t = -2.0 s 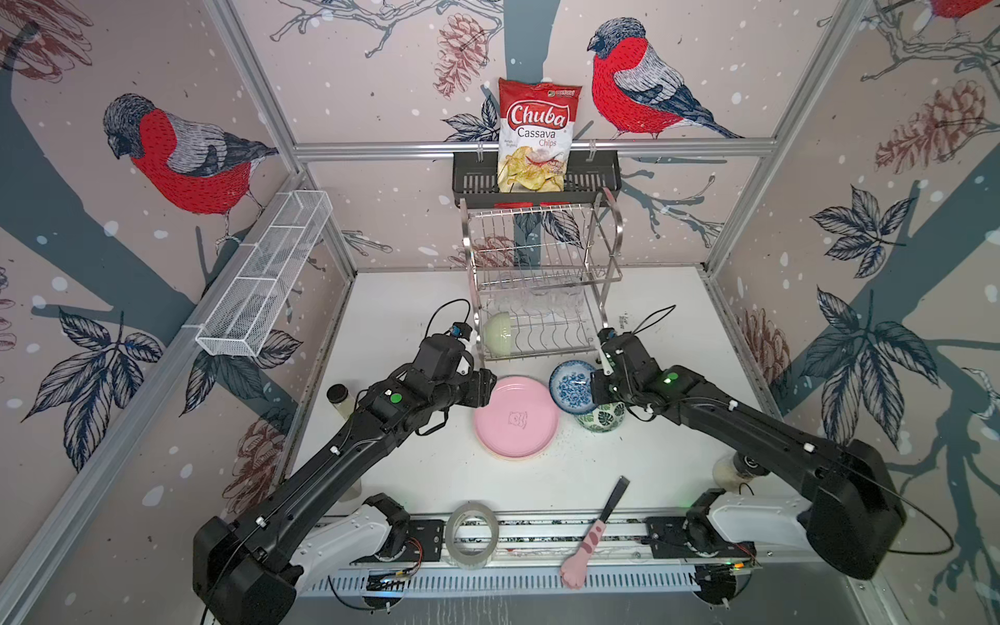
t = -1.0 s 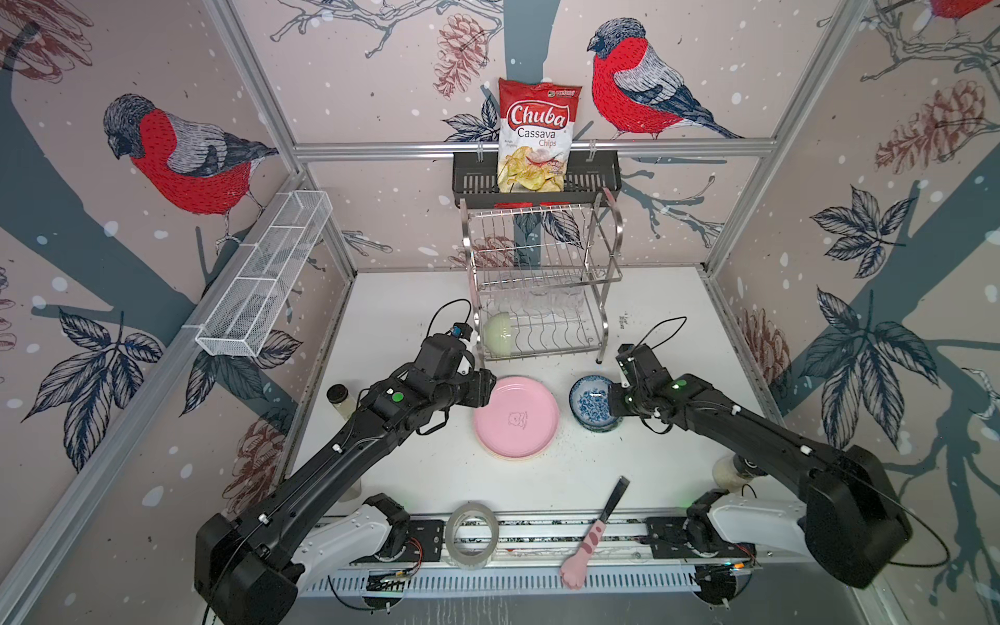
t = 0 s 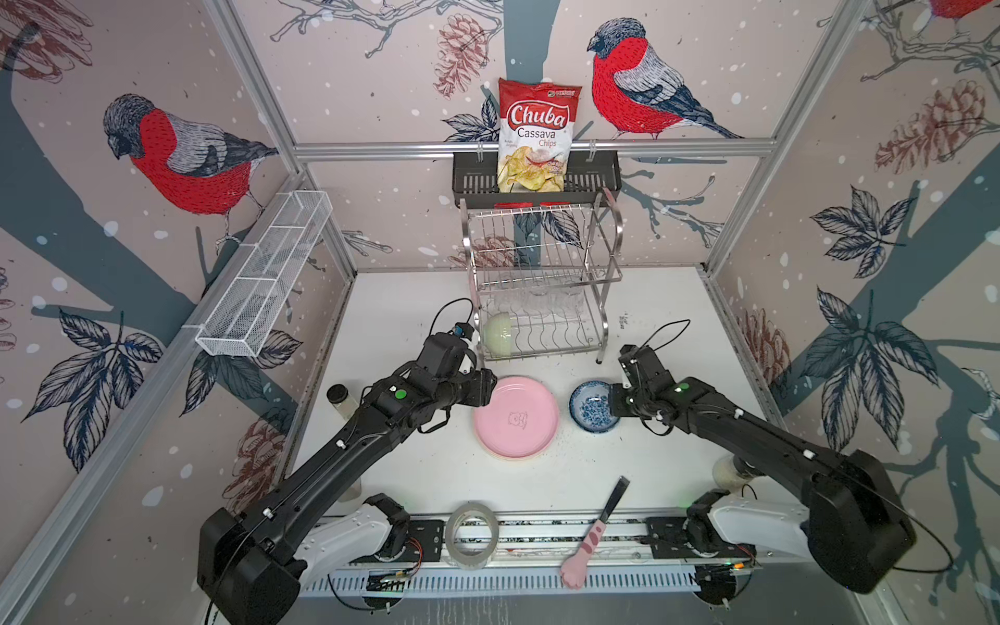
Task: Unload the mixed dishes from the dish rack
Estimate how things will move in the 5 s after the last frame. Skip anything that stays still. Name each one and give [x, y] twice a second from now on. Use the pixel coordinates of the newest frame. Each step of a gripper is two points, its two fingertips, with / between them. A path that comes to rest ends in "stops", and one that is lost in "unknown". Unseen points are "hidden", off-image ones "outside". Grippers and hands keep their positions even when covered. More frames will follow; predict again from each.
two-tier metal dish rack: [541, 278] [541, 278] [541, 278] [541, 278] [541, 278] [541, 278] [547, 282] [556, 288] [558, 286] [562, 282] [564, 280]
clear drinking glass: [539, 300] [539, 300] [539, 300] [539, 300] [539, 300] [539, 300] [545, 302] [556, 305] stops
robot's left gripper: [470, 376]/[495, 380] [472, 375]/[497, 378] [471, 373]/[496, 376] [461, 359]/[484, 358] [466, 348]/[486, 346] [470, 338]/[485, 337] [475, 338]/[483, 337] [475, 338]/[482, 337] [479, 336]/[484, 336] [488, 331]/[493, 331] [489, 331]/[494, 330]
robot's right gripper: [609, 400]/[619, 400] [619, 397]/[624, 397] [613, 385]/[621, 385] [551, 362]/[560, 358] [516, 345]/[526, 339] [506, 330]/[513, 326] [494, 336]/[496, 336] [495, 339]/[496, 339] [497, 334]/[498, 334] [505, 328]/[505, 328] [512, 321]/[512, 322]

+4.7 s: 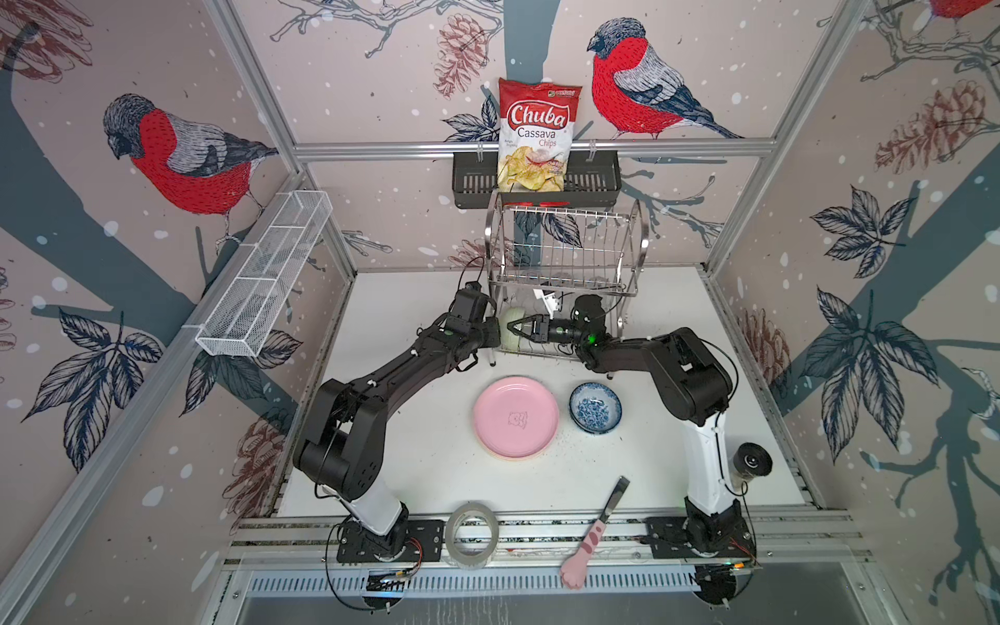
light green bowl: [512, 328] [515, 326] [517, 334] [524, 350] [518, 372] [521, 399] [518, 408] [514, 407] [511, 405] hidden [511, 403]
robot's left gripper: [490, 330]/[494, 330] [489, 331]/[494, 331] [489, 331]/[494, 331] [488, 331]/[493, 331] [470, 354]/[491, 349] [460, 355]/[493, 352] [479, 379]/[510, 379] [491, 402]/[503, 403] stops
robot's right gripper: [507, 326]/[507, 327] [515, 318]/[515, 319] [520, 329]/[519, 329] [528, 351]/[527, 351] [510, 381]/[511, 379] [512, 426]/[514, 422] [504, 455]/[505, 451] [502, 444]/[503, 439] [495, 443]/[499, 428] [511, 409]/[520, 389] [520, 386]/[534, 374]

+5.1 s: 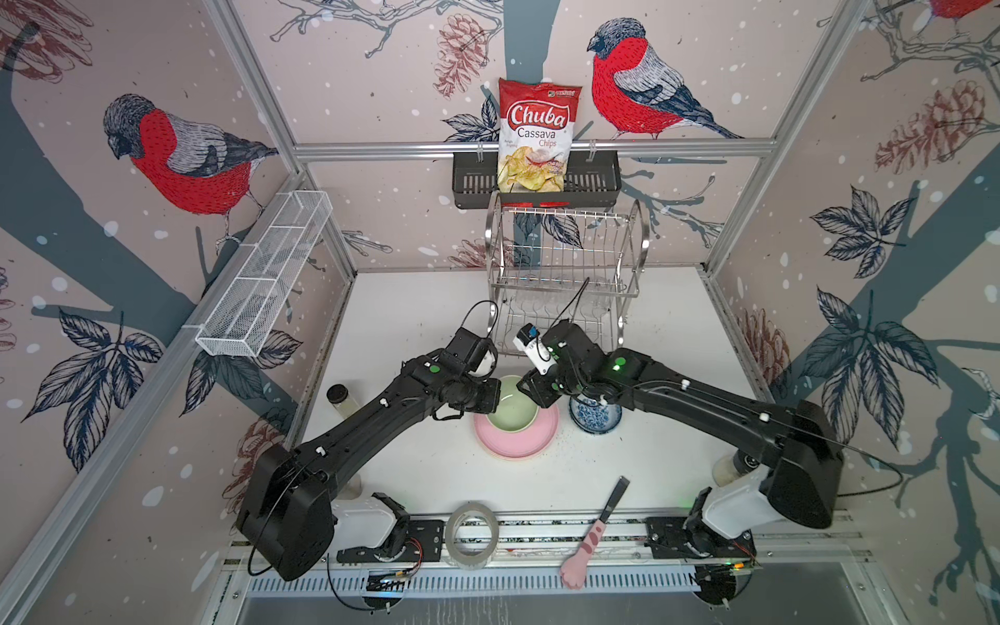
light green bowl: [511, 403] [506, 409] [505, 413] [526, 403] [575, 392] [603, 393] [596, 399] stops
robot's left gripper: [495, 402]/[498, 402] [489, 405]/[493, 406] [486, 403]/[491, 404] [486, 388]/[504, 391] [469, 369]/[493, 371] [466, 369]/[489, 370] [466, 369]/[490, 369] [466, 369]/[490, 369] [466, 368]/[491, 368] [462, 356]/[491, 354] [473, 338]/[501, 335]
robot's right gripper: [517, 388]/[529, 379] [520, 394]/[523, 392] [515, 399]/[517, 398] [531, 395]/[534, 393] [607, 386]/[611, 385] [618, 395]/[622, 395] [612, 402]/[615, 402] [610, 399]/[617, 399] [611, 393]/[623, 393] [605, 366]/[623, 365] [580, 349]/[601, 343]

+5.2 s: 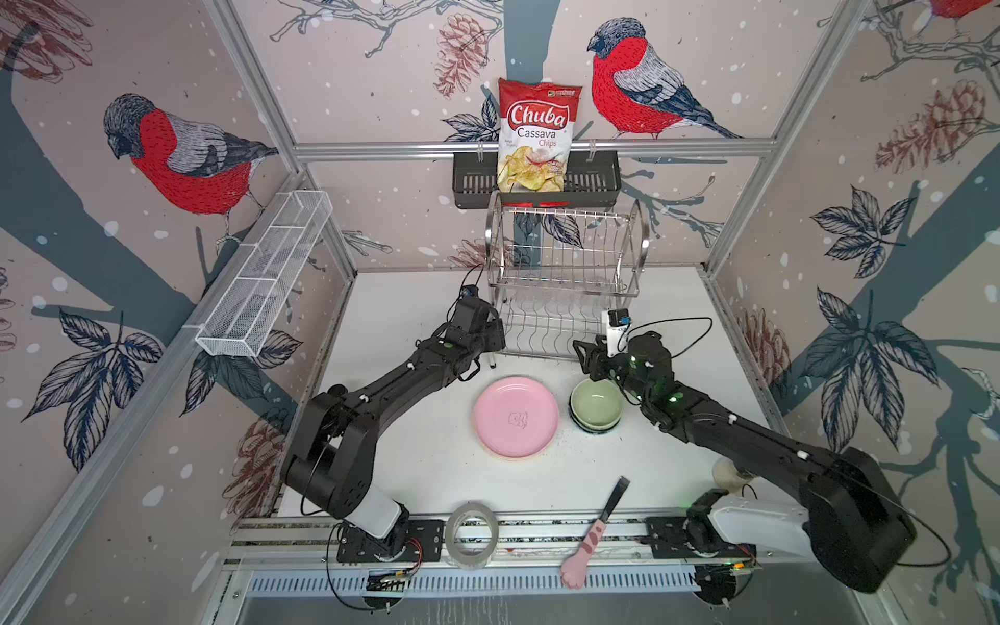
clear drinking glass: [559, 302] [562, 302] [555, 302] [551, 302] [547, 303] [546, 303] [546, 303] [541, 314] [553, 322] [564, 325] [565, 328]
robot's left gripper: [477, 330]/[501, 327] [491, 327]/[496, 326] [492, 334]/[497, 334] [496, 338]/[501, 338] [497, 338]/[502, 337] [494, 337]/[499, 336] [496, 337]/[501, 336] [498, 334]/[503, 333] [499, 336]/[504, 335] [484, 343]/[505, 340] [485, 353]/[515, 350]
robot's right gripper: [574, 343]/[596, 338] [560, 326]/[584, 321] [553, 311]/[577, 306] [542, 303]/[574, 295] [542, 287]/[574, 281] [540, 276]/[563, 272] [543, 288]/[565, 283] [536, 303]/[557, 300] [556, 302]/[571, 306] [566, 297]/[574, 304] [568, 300]/[574, 306]

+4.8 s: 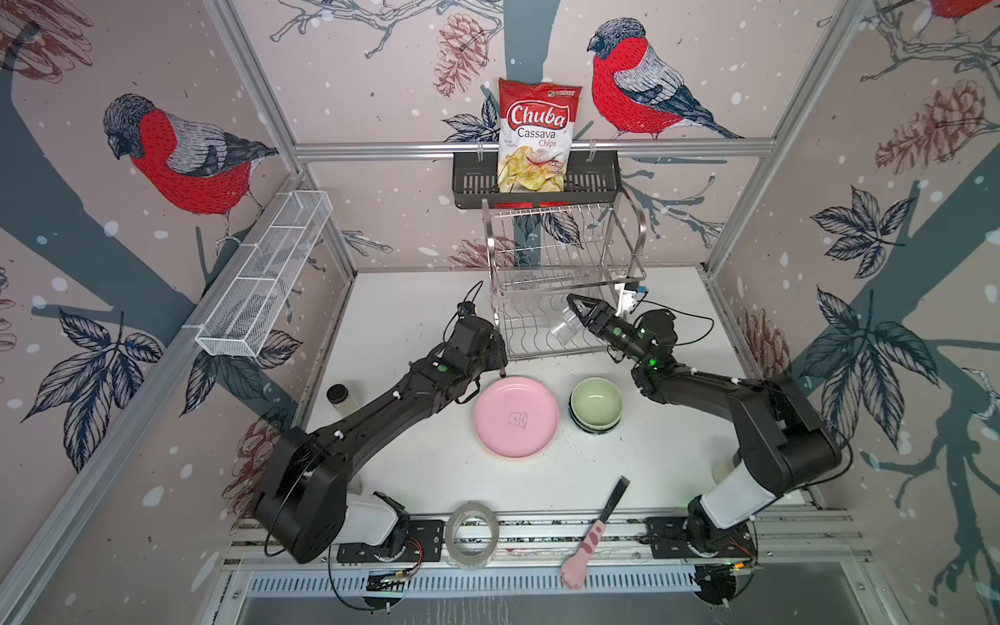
clear drinking glass: [566, 325] [564, 331] [561, 333] [563, 331] [568, 334] [585, 363] [606, 380] [565, 452] stops
robot's left gripper: [478, 347]/[503, 343] [516, 345]/[552, 348] [554, 339]/[572, 342] [560, 330]/[562, 330] [559, 330]/[562, 330] [577, 393]/[579, 394] [586, 451]/[589, 453] [575, 471]/[577, 474] [568, 470]/[575, 479] [578, 453]/[589, 465] [530, 397]/[549, 407]
robot's right gripper: [569, 297]/[575, 303] [568, 304]/[572, 312] [562, 306]/[564, 316] [563, 303]/[564, 311] [571, 301]/[575, 312] [597, 303]/[612, 316] [599, 307]/[617, 322] [600, 309]/[618, 324] [603, 309]/[621, 325] [599, 314]/[619, 329] [596, 321]/[619, 334]

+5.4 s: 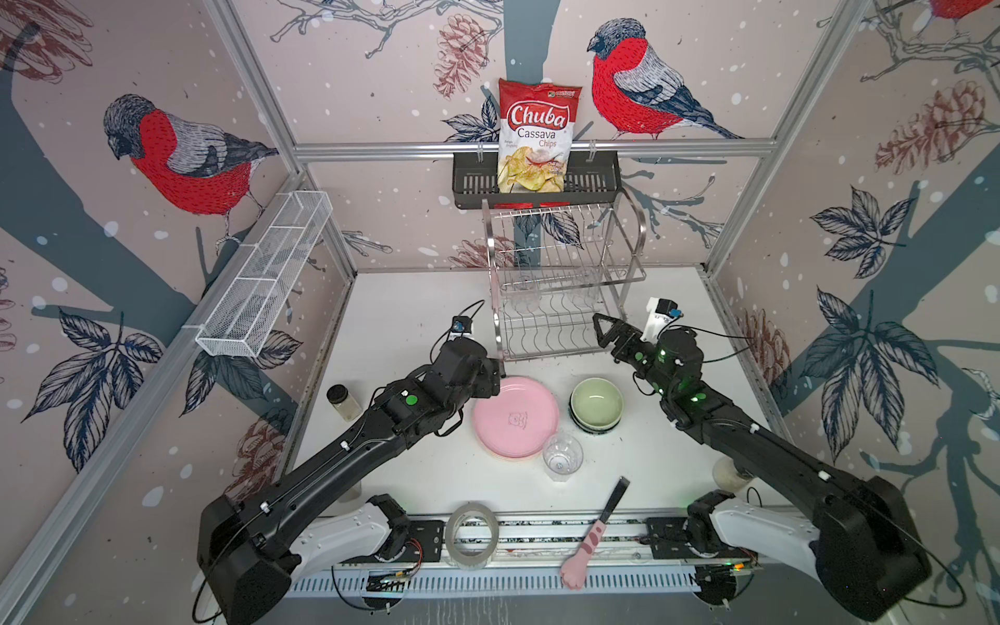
clear drinking glass: [575, 297] [575, 297] [576, 296] [576, 295] [575, 295] [573, 295] [571, 294] [566, 296] [556, 303] [545, 314] [545, 327]
robot's left gripper: [464, 363]/[497, 364] [472, 352]/[501, 349] [486, 345]/[514, 342] [503, 341]/[512, 340] stops
robot's right gripper: [595, 315]/[619, 328] [560, 326]/[590, 326] [570, 313]/[599, 313] [570, 301]/[600, 302] [567, 287]/[597, 289] [565, 277]/[599, 281] [569, 272]/[590, 275] [564, 275]/[586, 277] [551, 287]/[573, 288] [541, 298]/[557, 303] [546, 305]/[559, 313]

